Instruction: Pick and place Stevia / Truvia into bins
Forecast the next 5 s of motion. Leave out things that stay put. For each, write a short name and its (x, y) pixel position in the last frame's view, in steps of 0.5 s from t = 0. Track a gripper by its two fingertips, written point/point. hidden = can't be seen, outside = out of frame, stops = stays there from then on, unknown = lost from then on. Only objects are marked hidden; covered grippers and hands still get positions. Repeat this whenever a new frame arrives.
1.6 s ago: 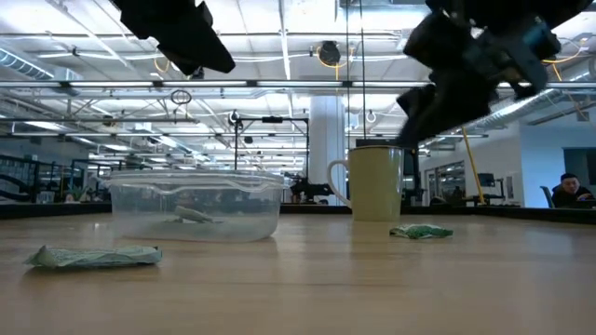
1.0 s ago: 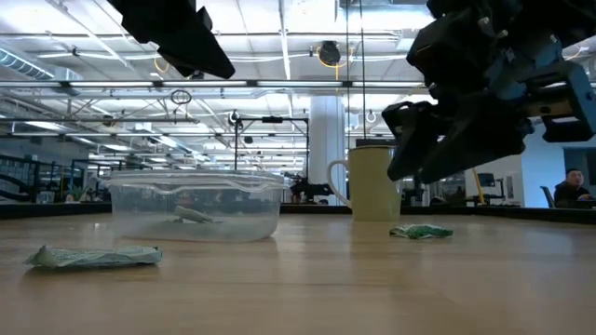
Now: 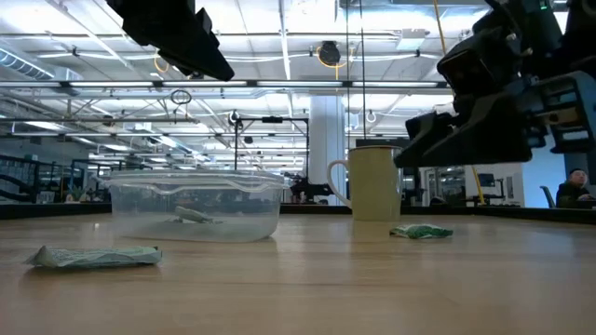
green sweetener packet: (421, 232) (421, 232) (421, 232) (421, 232) hidden hidden hidden (197, 188) (188, 222) stops
pale printed sweetener packet: (94, 257) (94, 257) (94, 257) (94, 257) (94, 257) (94, 257) (94, 257) (94, 257) (94, 257) (96, 257) (106, 255)
robot's left gripper: (231, 76)/(228, 72) (230, 76)/(227, 72) (229, 78)/(226, 74) (225, 79)/(222, 75) (227, 78)/(223, 75) (223, 88)/(221, 85) (183, 123)/(183, 123) (184, 122)/(184, 121) (188, 26)/(184, 18) (90, 135)/(80, 126) (34, 254)/(17, 253)
robot's right gripper: (419, 150)/(397, 155) (417, 199)/(396, 200) (405, 251)/(386, 245) (409, 250)/(393, 246) (351, 163)/(348, 164) (233, 87)/(231, 88) (188, 153)/(188, 154) (199, 123)/(196, 125) (277, 65)/(268, 74) (325, 62)/(314, 67) (324, 54)/(320, 53)

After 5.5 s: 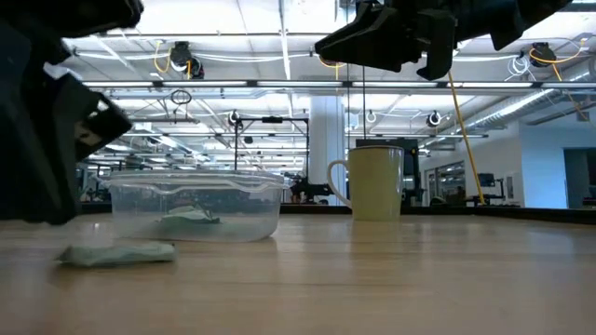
pale printed sweetener packet: (116, 254) (116, 254) (116, 254) (133, 245) (169, 197) (209, 178) (222, 190) (222, 200) stops
robot's left gripper: (66, 207)/(48, 204) (87, 227)/(71, 229) (77, 231)/(59, 233) (70, 276)/(49, 282) (110, 242)/(109, 242) (193, 146)/(192, 146) (208, 163)/(208, 163) (232, 136)/(231, 136) (241, 133)/(239, 133) (251, 125)/(250, 124) (250, 125)/(249, 124)
robot's right gripper: (325, 52)/(320, 49) (325, 54)/(320, 50) (325, 54)/(320, 51) (325, 53)/(320, 50) (325, 53)/(320, 50) (325, 53)/(320, 50) (325, 53)/(320, 50) (326, 52)/(321, 49) outside (584, 64)/(507, 87) outside/(585, 161)

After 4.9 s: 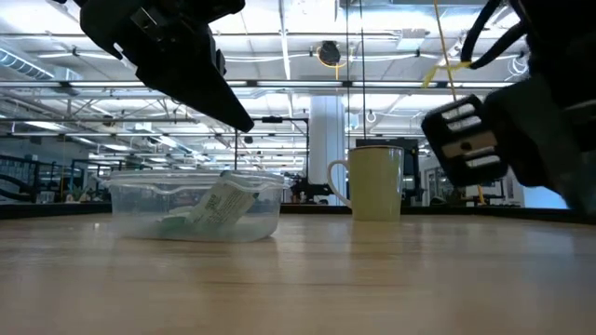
pale sweetener packet: hidden hidden hidden hidden (414, 169) (257, 104) (242, 139) (226, 173) (214, 201) stops
robot's left gripper: (250, 125)/(250, 124) (249, 126)/(248, 125) (250, 126)/(248, 126) (252, 127)/(251, 127) (263, 113)/(262, 112) (232, 34)/(233, 33) (221, 43)/(222, 42) (194, 45)/(193, 44) (113, 16)/(112, 13) (114, 34)/(112, 31) (108, 25)/(105, 23)
robot's right gripper: outside/(556, 160) outside/(560, 214) outside/(539, 253) (529, 269)/(525, 269) (354, 125)/(354, 125) (248, 78)/(248, 78) (225, 135)/(225, 137) (295, 68)/(292, 73) (438, 28)/(432, 37) (509, 2)/(493, 16) outside

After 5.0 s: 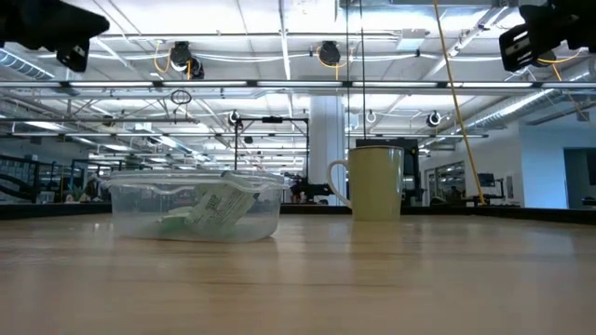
robot's left gripper: (108, 25)/(105, 23) (106, 36)/(102, 33) (120, 56)/(117, 53) (124, 66)/(122, 64) stops
robot's right gripper: outside outside outside (541, 1)/(519, 17) (521, 34)/(503, 48) stops

